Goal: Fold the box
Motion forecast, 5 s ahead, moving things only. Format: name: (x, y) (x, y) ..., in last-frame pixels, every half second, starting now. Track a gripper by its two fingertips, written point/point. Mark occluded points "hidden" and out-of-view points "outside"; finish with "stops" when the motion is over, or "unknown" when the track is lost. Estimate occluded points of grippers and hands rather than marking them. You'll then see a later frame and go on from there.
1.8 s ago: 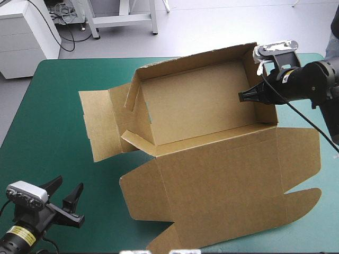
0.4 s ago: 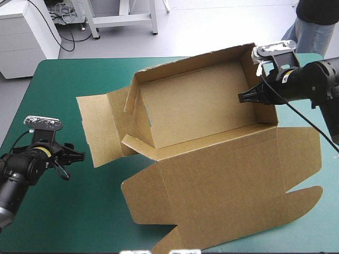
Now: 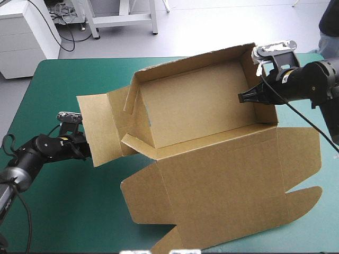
brown cardboard box: (206, 147) (206, 146) (206, 147) (212, 151) (214, 154) (214, 155) (212, 156) (204, 159) (195, 162) (187, 167) (184, 168)
left gripper: (93, 134)/(96, 137) (114, 130)/(116, 133) (116, 128)/(117, 131) (134, 128)/(134, 131) (139, 124)/(140, 128) (139, 119)/(139, 123) (137, 115)/(138, 118) (132, 116)/(135, 118) (127, 117)/(133, 118) stops
right gripper: (253, 92)/(259, 91) (253, 92)/(259, 91) (253, 93)/(258, 92) (248, 95)/(254, 94) (244, 96)/(250, 95) (240, 96)/(245, 95) (234, 98)/(240, 96) (226, 101)/(232, 100) (218, 105)/(223, 104) (215, 113)/(220, 112) (213, 116)/(218, 115)

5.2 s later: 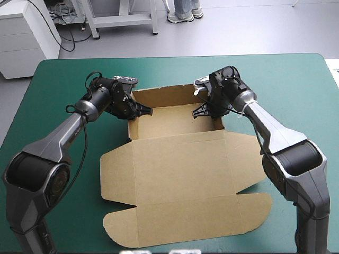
brown cardboard box: (184, 167) (185, 166) (180, 151) (178, 143) (177, 142) (182, 145) (206, 136) (234, 127) (257, 125) (281, 123) (282, 123)
left gripper: (129, 117)/(135, 117) (130, 117)/(140, 118) (123, 100)/(136, 100) (101, 79)/(115, 83) (78, 132)/(90, 136) (76, 189)/(82, 192) (78, 194)/(83, 196) stops
right gripper: (212, 116)/(218, 115) (205, 111)/(216, 109) (207, 97)/(220, 95) (211, 93)/(224, 91) (211, 95)/(223, 92) (209, 99)/(217, 97) (233, 95)/(238, 94) (267, 93)/(274, 92) (297, 95)/(306, 96) (326, 98)/(337, 99) (311, 107)/(324, 107)

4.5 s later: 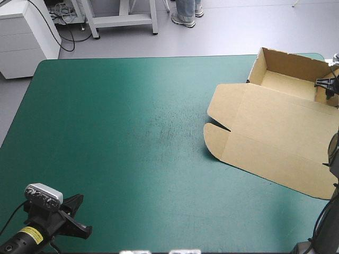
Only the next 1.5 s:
right gripper: (328, 98)/(338, 99) (310, 108)/(323, 107) (292, 117)/(306, 115) (274, 126)/(290, 123)

